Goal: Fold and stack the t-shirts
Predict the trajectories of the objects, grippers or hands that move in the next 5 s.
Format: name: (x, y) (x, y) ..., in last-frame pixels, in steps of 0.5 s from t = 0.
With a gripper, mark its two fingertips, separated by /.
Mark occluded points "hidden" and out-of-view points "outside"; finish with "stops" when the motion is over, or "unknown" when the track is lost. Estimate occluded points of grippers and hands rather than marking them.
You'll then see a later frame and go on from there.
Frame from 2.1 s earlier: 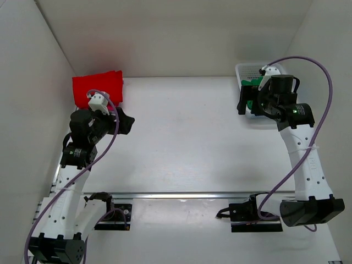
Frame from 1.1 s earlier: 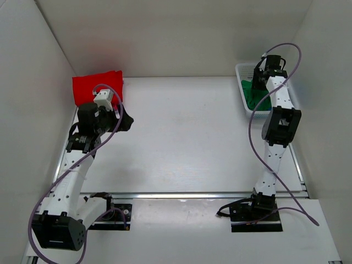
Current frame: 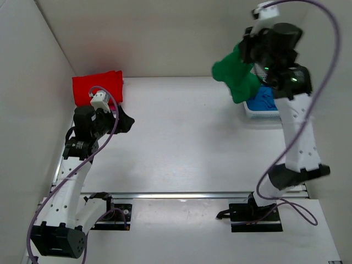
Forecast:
green t-shirt: (239, 74) (232, 107) (215, 152) (214, 153) (214, 153) (214, 153) (204, 153) (189, 152) (188, 152) (187, 141) (183, 140)
robot's left gripper: (118, 120)/(134, 120) (115, 119)/(131, 119) (132, 123)/(147, 124) (159, 150)/(173, 153) (186, 144)/(198, 149) (195, 152)/(205, 156) (171, 133)/(171, 133) (130, 116)/(130, 116) (129, 120)/(129, 120) (113, 120)/(113, 120) (109, 122)/(109, 122)
robot's right gripper: (242, 44)/(242, 44) (257, 44)/(257, 44) (195, 105)/(212, 100) (224, 119)/(243, 117) (229, 135)/(247, 136) (229, 135)/(247, 137) (223, 140)/(240, 140) (213, 156)/(223, 154) (204, 182)/(214, 176) (217, 155)/(217, 155) (214, 149)/(225, 147)

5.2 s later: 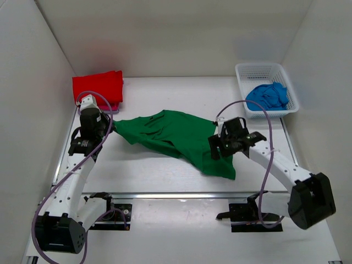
green t-shirt: (182, 139) (181, 139) (175, 135) (174, 134) (176, 136) (177, 137) (177, 137) (176, 137) (177, 137) (177, 140) (177, 140)
robot's right gripper: (212, 156)/(223, 152) (209, 176)/(214, 172) (216, 156)/(216, 156) (226, 148)/(226, 148) (229, 141)/(234, 142) (213, 168)/(219, 168) (216, 161)/(223, 162) (218, 161)/(218, 161) (224, 152)/(226, 152) (225, 155)/(229, 155) (221, 164)/(227, 164)

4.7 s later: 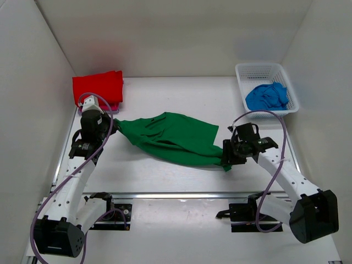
green t-shirt: (177, 140) (177, 140) (176, 135) (171, 133) (169, 137) (171, 143) (171, 143) (170, 138) (158, 99) (158, 92) (172, 102)
robot's left gripper: (115, 121)/(115, 121) (115, 121)/(115, 121) (110, 116)/(110, 116) (79, 54)/(79, 54) (107, 121)/(107, 121) (112, 130)/(112, 130) (112, 129)/(112, 129) (112, 129)/(112, 129) (88, 55)/(88, 55) (70, 34)/(70, 34) (111, 21)/(111, 21)
robot's right gripper: (221, 163)/(227, 163) (222, 163)/(228, 163) (223, 149)/(223, 149) (246, 100)/(246, 100) (220, 165)/(228, 166) (204, 156)/(210, 156) (197, 151)/(203, 151) (200, 154)/(200, 154) (239, 79)/(239, 79) (254, 70)/(254, 70) (241, 54)/(241, 54)

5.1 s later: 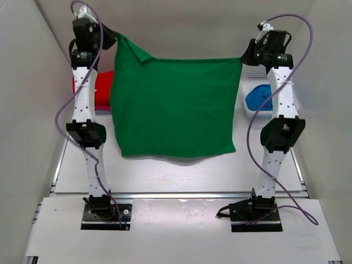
green t-shirt: (174, 103) (182, 63) (181, 56) (181, 103) (174, 112) (170, 123) (173, 90) (172, 97) (175, 128) stops
robot's left gripper: (118, 34)/(118, 34) outside (130, 33)/(130, 33) (129, 80)/(129, 80) (101, 93)/(101, 93) (109, 108)/(109, 108) (94, 37)/(94, 37) (116, 119)/(116, 119) (128, 155)/(128, 155) (129, 159)/(129, 159) (128, 135)/(128, 135)
robot's right gripper: (241, 58)/(241, 58) (281, 6)/(281, 6) (229, 85)/(229, 85) (232, 107)/(232, 107) (241, 106)/(241, 106) (239, 104)/(239, 104) (248, 44)/(248, 44) (237, 112)/(237, 112) (236, 157)/(236, 157) (233, 161)/(233, 161) (237, 154)/(237, 154)

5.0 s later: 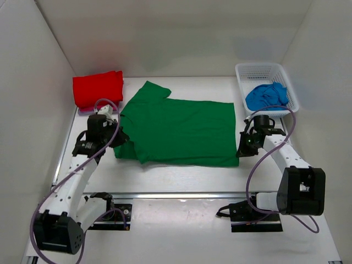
robot's left gripper: (128, 137)/(128, 137) (129, 125)/(129, 125) (129, 118)/(129, 118) (129, 116)/(129, 116) (127, 115)/(131, 113) (121, 90)/(134, 84) (122, 125)/(135, 119) (116, 145)/(126, 140) (109, 148)/(120, 144) (116, 143)/(116, 143) (118, 146)/(118, 146)
robot's right gripper: (237, 155)/(237, 155) (237, 147)/(237, 147) (237, 143)/(237, 143) (235, 139)/(235, 139) (231, 137)/(240, 138) (224, 115)/(238, 115) (216, 126)/(230, 127) (225, 146)/(238, 149) (224, 147)/(238, 150) (227, 150)/(237, 153) (231, 161)/(231, 161)

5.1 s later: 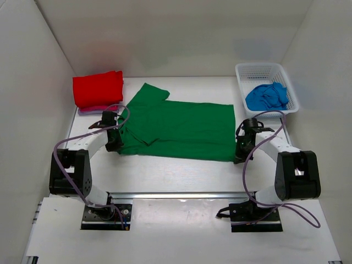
green t-shirt: (175, 128) (176, 133) (177, 136) stops
robot's left gripper: (119, 150)/(119, 150) (121, 157)/(121, 157) (121, 161)/(121, 161) (114, 162)/(128, 159) (121, 121)/(133, 119) (136, 95)/(146, 93) (137, 81)/(146, 79) (137, 93)/(145, 91) (143, 93)/(143, 93) (143, 94)/(143, 94) (138, 95)/(138, 95)
robot's right gripper: (234, 162)/(234, 162) (240, 166)/(240, 166) (240, 168)/(240, 168) (236, 162)/(248, 164) (236, 139)/(250, 141) (225, 115)/(237, 119) (226, 108)/(238, 111) (225, 109)/(237, 113) (223, 108)/(234, 111) stops

